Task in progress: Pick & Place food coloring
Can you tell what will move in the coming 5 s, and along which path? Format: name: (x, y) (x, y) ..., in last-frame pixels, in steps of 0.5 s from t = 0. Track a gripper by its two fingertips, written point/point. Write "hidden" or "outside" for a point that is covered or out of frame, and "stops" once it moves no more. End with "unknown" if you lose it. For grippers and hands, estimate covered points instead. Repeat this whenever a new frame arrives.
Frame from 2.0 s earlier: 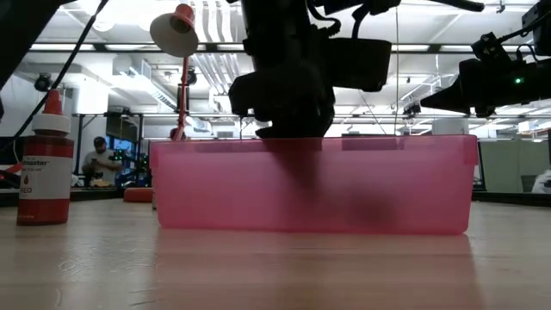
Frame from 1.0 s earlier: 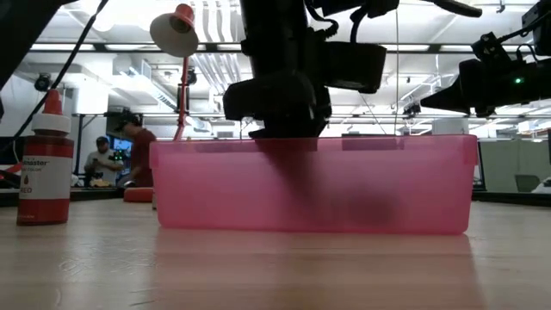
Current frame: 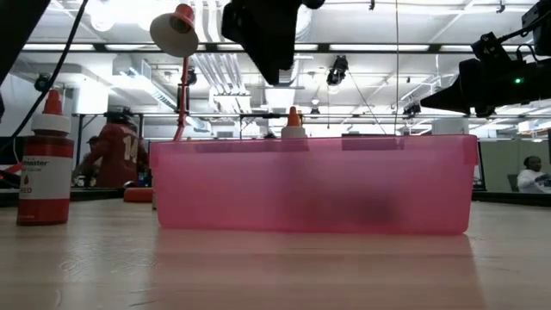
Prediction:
small dark food coloring bottle: (160, 195) (160, 195) (160, 195) (160, 195) (160, 195) (160, 195) (163, 189) (176, 162) (190, 122) (200, 82) (202, 70)
robot's left gripper: (277, 78)/(287, 68) (247, 83)/(270, 75) (197, 106)/(219, 103) (173, 152)/(198, 153) (157, 180)/(182, 182) (155, 198)/(181, 199) (159, 200)/(172, 201) (171, 191)/(177, 191) (195, 132)/(200, 131) (201, 78)/(205, 76) (211, 70)/(213, 66)

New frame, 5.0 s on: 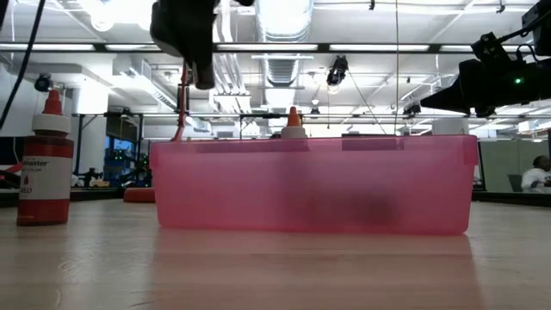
small dark food coloring bottle: (202, 70) (256, 107) (292, 142) (292, 172) (301, 185) (309, 191) (312, 200) (311, 205) stops
robot's left gripper: (211, 70)/(213, 66) (262, 104)/(261, 102) (301, 133)/(301, 132) (298, 154)/(298, 153) (314, 163)/(314, 163) (323, 174)/(322, 174) (322, 179)/(322, 179) (319, 190)/(319, 191) (316, 186)/(315, 190) (307, 119)/(306, 115) (230, 56)/(239, 46)

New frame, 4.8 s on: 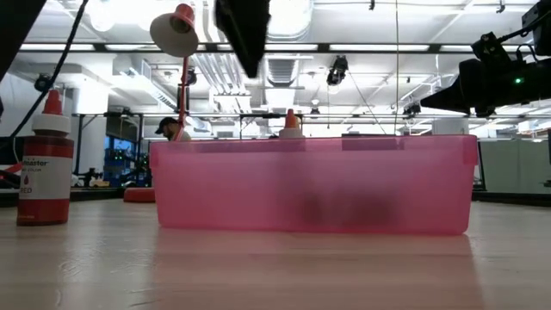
robot's left gripper: (259, 74)/(264, 64) (206, 35)/(223, 24) (108, 38)/(133, 34) outside outside outside outside outside outside outside outside

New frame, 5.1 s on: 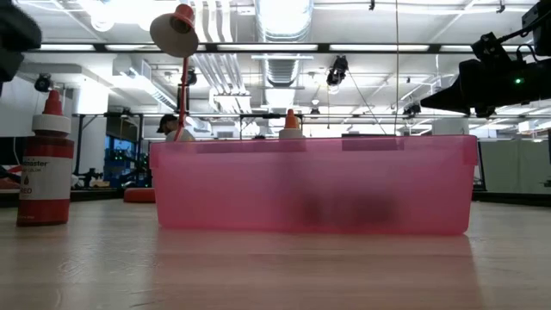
small red food coloring bottle: hidden hidden (42, 46) (178, 12) (268, 33) (298, 77) (288, 112) (277, 142) (280, 178) (286, 199) (284, 203)
robot's left gripper: outside outside (60, 39)/(62, 33) (188, 12)/(190, 7) (280, 21)/(283, 16) (307, 82)/(311, 78) (300, 98)/(303, 95) (285, 131)/(287, 129) (283, 169)/(286, 169) (294, 181)/(296, 180) (292, 179)/(299, 178)

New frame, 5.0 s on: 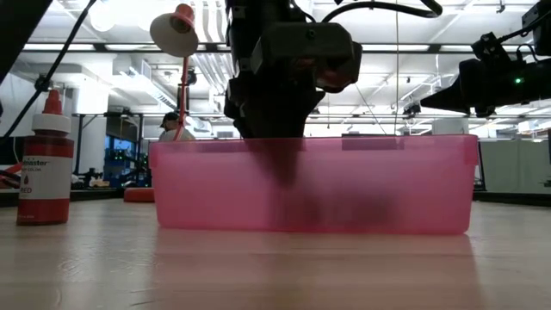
robot's left gripper: (292, 179)/(299, 178) (274, 152)/(281, 150) (284, 74)/(293, 66) (243, 38)/(253, 32) (201, 90)/(219, 91) (187, 135)/(205, 139) (182, 165)/(202, 169) (186, 174)/(198, 176) (189, 174)/(197, 175) (188, 173)/(198, 175) (184, 174)/(195, 175)

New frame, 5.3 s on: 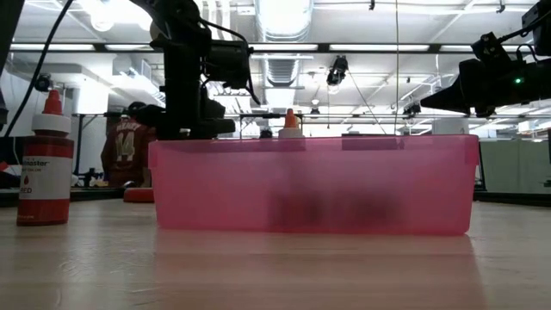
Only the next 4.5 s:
yellow food coloring bottle: hidden hidden hidden (186, 143) (171, 82) (170, 40) (226, 68) (264, 99) (278, 137) (280, 163)
robot's left gripper: (184, 173)/(196, 176) (182, 173)/(198, 176) (187, 173)/(196, 175) (193, 133)/(202, 133) (191, 59)/(196, 53) (177, 40)/(173, 30) (235, 63)/(234, 58) (269, 89)/(272, 85) (284, 117)/(288, 115) (288, 149)/(291, 150)

